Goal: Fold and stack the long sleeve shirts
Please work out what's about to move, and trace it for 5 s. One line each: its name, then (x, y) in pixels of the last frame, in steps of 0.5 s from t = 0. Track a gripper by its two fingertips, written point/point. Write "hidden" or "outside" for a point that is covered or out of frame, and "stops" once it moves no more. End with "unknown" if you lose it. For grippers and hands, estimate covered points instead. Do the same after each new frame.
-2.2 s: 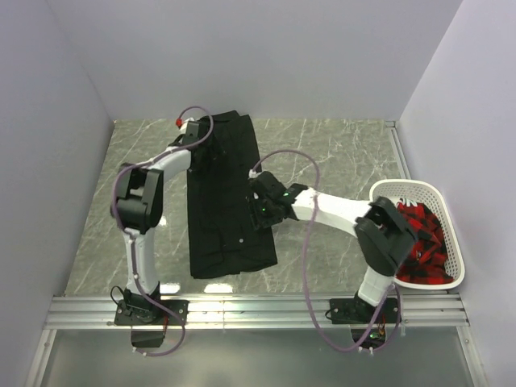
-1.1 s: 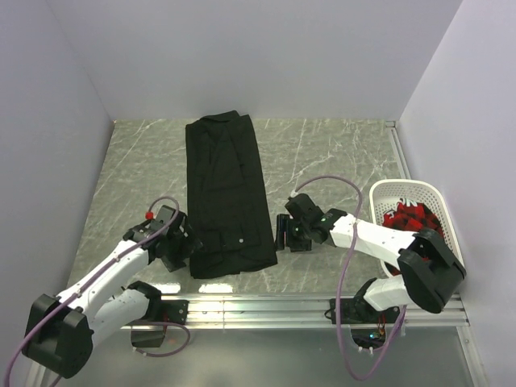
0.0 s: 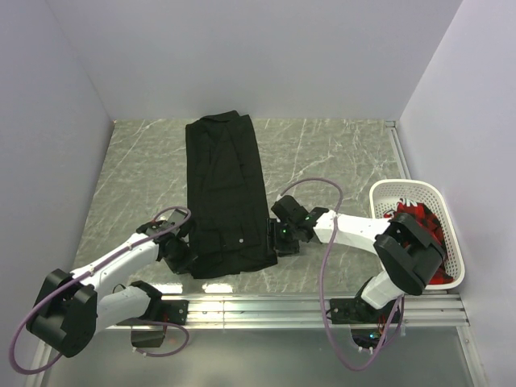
black long sleeve shirt: (228, 198) (228, 198) (232, 203) (232, 193) (230, 180) (228, 167) stops
robot's left gripper: (192, 271)/(192, 270) (194, 268)/(194, 268) (198, 261)/(198, 261) (201, 236)/(201, 236) (192, 183)/(192, 183) (194, 165)/(194, 165) (194, 166)/(194, 166) (195, 165)/(195, 165) (195, 163)/(195, 163) (195, 163)/(196, 162) (182, 155)/(200, 139)
robot's right gripper: (265, 255)/(278, 255) (269, 258)/(269, 258) (275, 263)/(275, 263) (270, 234)/(270, 234) (260, 189)/(260, 189) (253, 172)/(253, 172) (253, 168)/(262, 168) (246, 154)/(255, 154) (239, 181)/(247, 182) (236, 155)/(245, 154) (247, 153)/(256, 152)

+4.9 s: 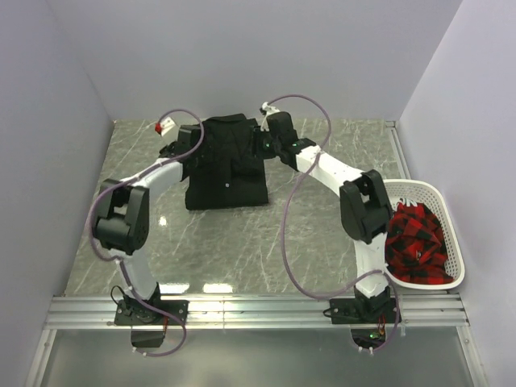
robot's left gripper: (185, 161)/(201, 147) (193, 174)/(210, 160) (197, 196)/(213, 183) (197, 196)/(213, 184) (198, 186)/(215, 174) (190, 179)/(207, 167) (189, 189)/(207, 177) (192, 193)/(210, 182) (202, 192)/(210, 187) (199, 204)/(203, 200) (187, 201)/(203, 184)
robot's right gripper: (245, 153)/(255, 152) (243, 172)/(249, 172) (235, 174)/(240, 174) (236, 154)/(243, 155) (235, 152)/(238, 153) (228, 168)/(229, 168) (222, 156)/(223, 157) (242, 155)/(247, 158) (236, 174)/(240, 177) (247, 198)/(250, 201) (255, 194)/(260, 196)

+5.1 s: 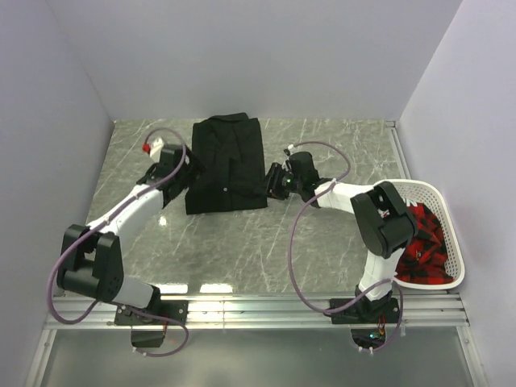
black long sleeve shirt: (227, 166) (227, 166) (227, 166) (225, 188) (228, 210) stops
robot's left gripper: (185, 183)/(203, 167) (196, 154)/(214, 146) (202, 154)/(215, 150) (195, 202)/(202, 188) (201, 214)/(216, 198) (219, 206)/(237, 196) (232, 209)/(238, 207) (230, 206)/(233, 205) (225, 210)/(228, 209) (217, 206)/(238, 199) (237, 187)/(255, 184)
robot's right gripper: (254, 191)/(261, 194) (248, 204)/(259, 205) (248, 217)/(258, 218) (260, 214)/(270, 216) (279, 205)/(290, 206) (276, 212)/(286, 214) (276, 212)/(286, 214) (266, 195)/(275, 197) (257, 208)/(264, 213) (261, 208)/(267, 213) (275, 199)/(284, 202)

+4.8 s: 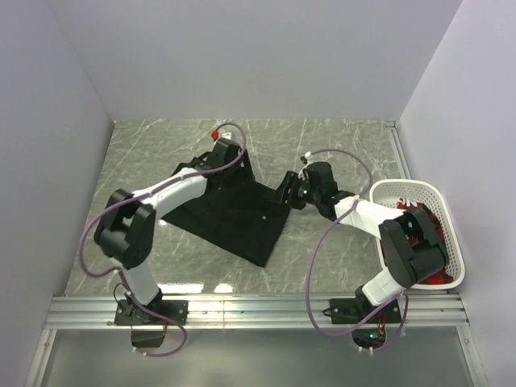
robot's left gripper: (234, 182)/(253, 178) (239, 191)/(255, 189) (247, 189)/(248, 189) (243, 183)/(243, 183) (233, 179)/(242, 178) (212, 199)/(231, 194) (214, 235)/(225, 232) (216, 230)/(218, 230) (211, 237)/(212, 237) (203, 233)/(214, 229) (228, 209)/(230, 207)
robot's right gripper: (269, 198)/(278, 201) (278, 204)/(287, 207) (278, 205)/(286, 209) (280, 204)/(288, 208) (284, 205)/(292, 210) (274, 197)/(282, 200) (269, 205)/(277, 207) (256, 214)/(264, 215) (240, 243)/(247, 245) (243, 233)/(249, 234) (246, 218)/(251, 220)

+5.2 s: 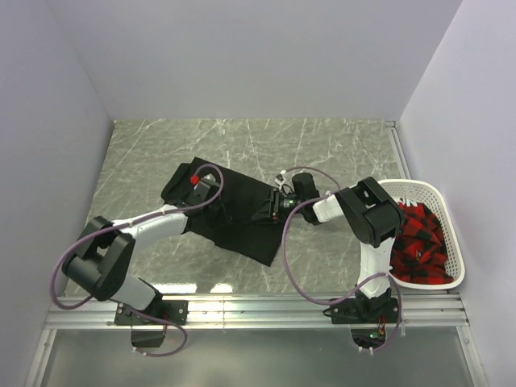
robot's left gripper: (232, 222)/(232, 222) (232, 227)/(233, 226) (233, 225)/(233, 225) (233, 224)/(233, 224) (232, 224)/(233, 224) (232, 224)/(232, 224) (232, 224)/(232, 224) (232, 222)/(232, 222) (228, 218)/(228, 218) (224, 215)/(224, 215) (209, 198)/(218, 192)
robot's right gripper: (251, 218)/(255, 221) (254, 200)/(258, 203) (266, 189)/(269, 194) (278, 179)/(281, 184) (260, 170)/(264, 174) (249, 180)/(252, 184) (269, 173)/(272, 177) (245, 215)/(249, 216) (252, 238)/(256, 241) (258, 247)/(262, 249) (269, 221)/(276, 221)

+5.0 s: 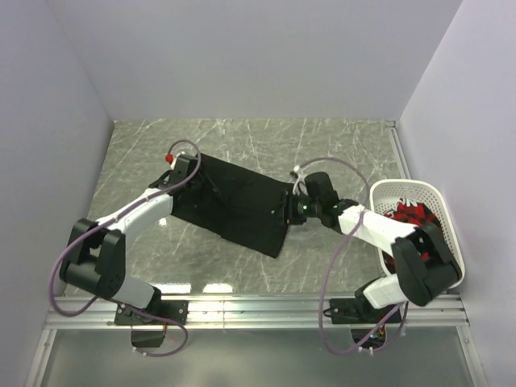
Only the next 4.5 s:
robot's left gripper: (209, 198)/(218, 192) (201, 201)/(215, 191) (206, 199)/(227, 191) (265, 224)/(288, 237) (273, 246)/(285, 259) (274, 252)/(278, 257) (275, 254)/(275, 254) (275, 245)/(275, 245) (280, 246)/(280, 246) (283, 243)/(285, 244)
robot's right gripper: (269, 221)/(276, 221) (280, 211)/(289, 211) (296, 212)/(308, 214) (313, 196)/(332, 204) (323, 198)/(342, 208) (320, 201)/(337, 211) (307, 207)/(320, 218) (293, 209)/(300, 222) (275, 206)/(281, 217) (273, 207)/(273, 207)

